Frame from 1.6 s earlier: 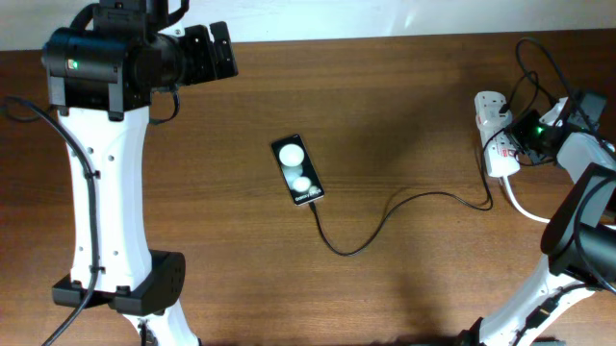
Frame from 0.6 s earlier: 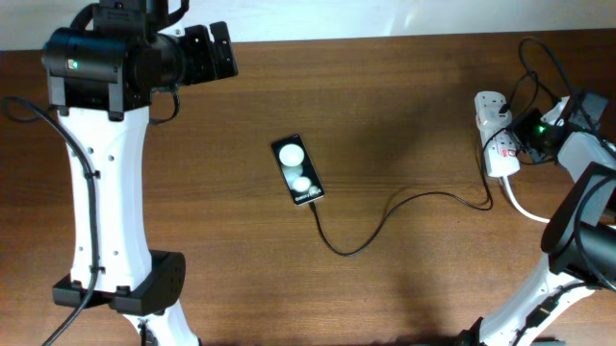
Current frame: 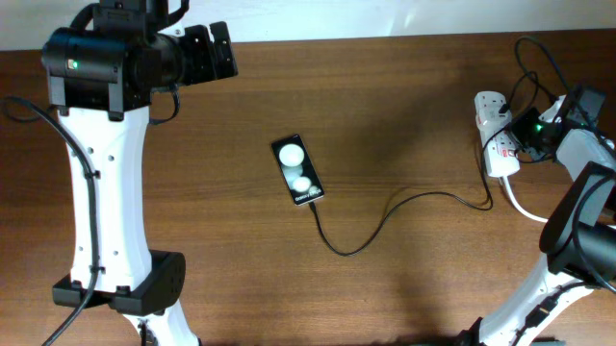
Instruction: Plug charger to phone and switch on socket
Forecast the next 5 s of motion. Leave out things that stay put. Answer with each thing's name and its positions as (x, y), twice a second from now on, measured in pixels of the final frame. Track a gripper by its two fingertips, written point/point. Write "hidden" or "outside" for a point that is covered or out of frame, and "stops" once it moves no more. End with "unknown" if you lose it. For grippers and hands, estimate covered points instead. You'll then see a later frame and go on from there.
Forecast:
robot's right gripper: (504, 132)/(504, 132) (509, 134)/(509, 134) (573, 111)/(573, 111) (552, 94)/(552, 94) (466, 110)/(466, 110) (441, 126)/(445, 126) (438, 139)/(493, 138) (441, 155)/(498, 154) (447, 152)/(506, 150) (467, 172)/(531, 168) (450, 192)/(509, 188)

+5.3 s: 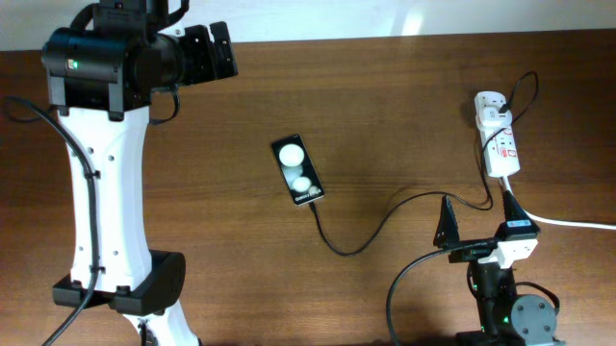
robot's left gripper: (175, 70)/(233, 57) (175, 70)/(233, 57) (175, 70)/(233, 57) (175, 70)/(233, 57) (175, 70)/(233, 57) (175, 70)/(233, 57) (172, 83)/(230, 71) (170, 118)/(227, 114) (152, 167)/(210, 169) (147, 198)/(205, 201) (152, 213)/(207, 216)
robot's right gripper: (447, 197)/(504, 192) (439, 201)/(493, 197) (431, 210)/(481, 206) stops

